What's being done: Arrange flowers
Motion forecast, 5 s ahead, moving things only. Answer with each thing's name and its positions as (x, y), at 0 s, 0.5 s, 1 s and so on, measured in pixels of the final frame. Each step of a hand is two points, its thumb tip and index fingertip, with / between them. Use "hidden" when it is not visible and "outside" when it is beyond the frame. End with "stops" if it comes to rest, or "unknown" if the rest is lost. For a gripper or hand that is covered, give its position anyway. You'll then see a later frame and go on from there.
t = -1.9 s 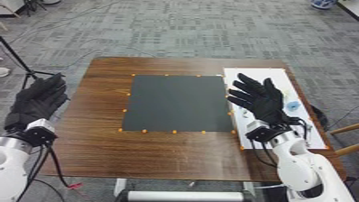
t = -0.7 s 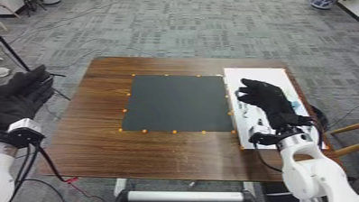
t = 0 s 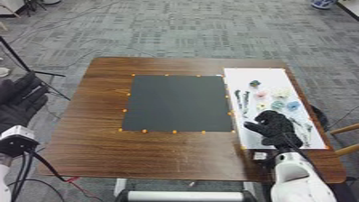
short green leafy sprig: (262, 129) (262, 129) (262, 129) (262, 129) (262, 129) hidden hidden (158, 98) (146, 106) (145, 110) (147, 112)
left black-gloved robot hand: (7, 81)/(33, 72) (5, 85)/(31, 77) (2, 85)/(29, 77) (1, 88)/(24, 78) (0, 94)/(15, 86) (0, 99)/(5, 98) (0, 102)/(10, 98) (0, 107)/(22, 95) (1, 103)/(30, 92) (4, 98)/(35, 88) (6, 97)/(35, 87)
right black-gloved robot hand: (245, 124)/(256, 119) (252, 136)/(273, 120) (256, 139)/(269, 123) (257, 136)/(267, 119) (255, 134)/(264, 117) (232, 128)/(241, 114) (185, 115)/(193, 99) (152, 112)/(159, 92) (143, 119)/(147, 99) (142, 122)/(146, 102) (143, 120)/(149, 98)

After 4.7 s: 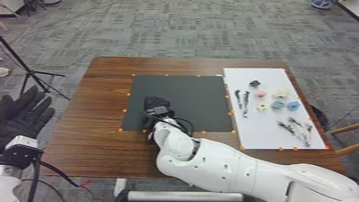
short green leafy sprig: (146, 109) (148, 113) (150, 117) stops
left black-gloved robot hand: (7, 97)/(36, 87) (6, 97)/(35, 88) (5, 97)/(34, 88) (5, 97)/(34, 88) (7, 98)/(36, 89) (11, 99)/(39, 90) (10, 100)/(38, 92) (5, 103)/(31, 93) (1, 106)/(22, 94) (0, 109)/(20, 96) (0, 112)/(20, 99)
right black-gloved robot hand: (143, 122)/(147, 100) (142, 118)/(150, 97) (142, 114)/(153, 93) (153, 123)/(158, 100) (154, 124)/(151, 106) (151, 125)/(148, 108) (152, 116)/(156, 95) (197, 112)/(208, 92) (268, 115)/(285, 100) (289, 119)/(301, 107) (296, 123)/(303, 112)

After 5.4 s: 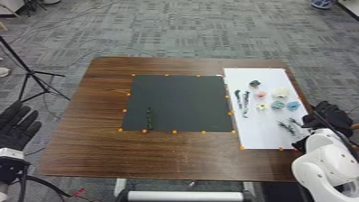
branched green sprig: (297, 131) (295, 131) (285, 128) (241, 119) (196, 110) (168, 108) (166, 116) (165, 117) (165, 117) (168, 115) (169, 113)
left black-gloved robot hand: (0, 114)/(20, 102) (0, 115)/(22, 102) (1, 115)/(25, 101) (4, 110)/(29, 99) (8, 106)/(34, 97) (8, 104)/(36, 97) (5, 106)/(33, 99) (3, 107)/(32, 100) (6, 107)/(34, 100) stops
right black-gloved robot hand: (302, 126)/(305, 117) (299, 128)/(306, 120) (288, 129)/(297, 121) (244, 122)/(251, 112) (199, 115)/(205, 102) (171, 109)/(179, 95) (167, 104)/(182, 89) (169, 117)/(178, 102) (169, 121)/(174, 106) (171, 121)/(176, 106) (170, 121)/(178, 105)

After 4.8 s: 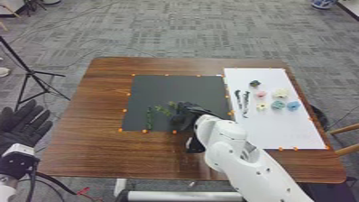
branched green sprig: (171, 112) (167, 114) (164, 117) (164, 118) (164, 118) (163, 118) (165, 118) stops
left black-gloved robot hand: (7, 108)/(35, 100) (8, 108)/(35, 101) (9, 108)/(36, 101) (10, 109)/(37, 102) (13, 110)/(40, 103) (15, 110)/(42, 103) (15, 109)/(42, 103) (12, 110)/(39, 103) (8, 111)/(35, 104) (7, 113)/(35, 105) (13, 113)/(40, 105)
right black-gloved robot hand: (171, 121)/(178, 105) (169, 120)/(177, 105) (168, 119)/(177, 103) (168, 119)/(179, 104) (159, 132)/(167, 115) (158, 132)/(166, 114) (159, 130)/(168, 113) (192, 116)/(201, 101) (232, 99)/(242, 87) (259, 104)/(271, 93) (243, 108)/(259, 95)

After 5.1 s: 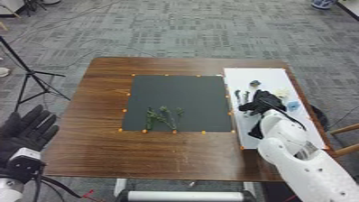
short dark green stem: (238, 99) (238, 99) (238, 99) (238, 99) (238, 99) hidden hidden hidden (203, 114) stops
right black-gloved robot hand: (238, 109)/(255, 95) (239, 108)/(250, 95) (239, 106)/(248, 92) (231, 108)/(243, 94) (230, 108)/(241, 93) (234, 105)/(240, 90) (224, 108)/(230, 92) (208, 120)/(213, 102) (201, 124)/(205, 105) stops

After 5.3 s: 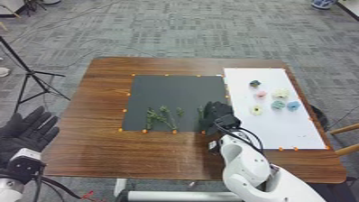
small pale yellow flower: (256, 110) (256, 110) (256, 110) hidden hidden hidden hidden (169, 92) (134, 104) (127, 111) hidden
left black-gloved robot hand: (16, 113)/(43, 107) (15, 114)/(42, 107) (12, 116)/(39, 109) (13, 115)/(40, 108) (14, 114)/(41, 107) (13, 114)/(40, 107) (12, 112)/(39, 105) (11, 111)/(39, 103) (18, 110)/(44, 103) (27, 110)/(51, 104) (32, 103)/(56, 98)
right black-gloved robot hand: (201, 123)/(208, 104) (213, 109)/(218, 100) (252, 103)/(257, 93) (250, 111)/(254, 102) (254, 117)/(256, 105) (244, 115)/(243, 100) (211, 102)/(206, 92) (173, 95)/(165, 88) (139, 106)/(131, 100) (131, 113)/(123, 106) (132, 115)/(125, 105)

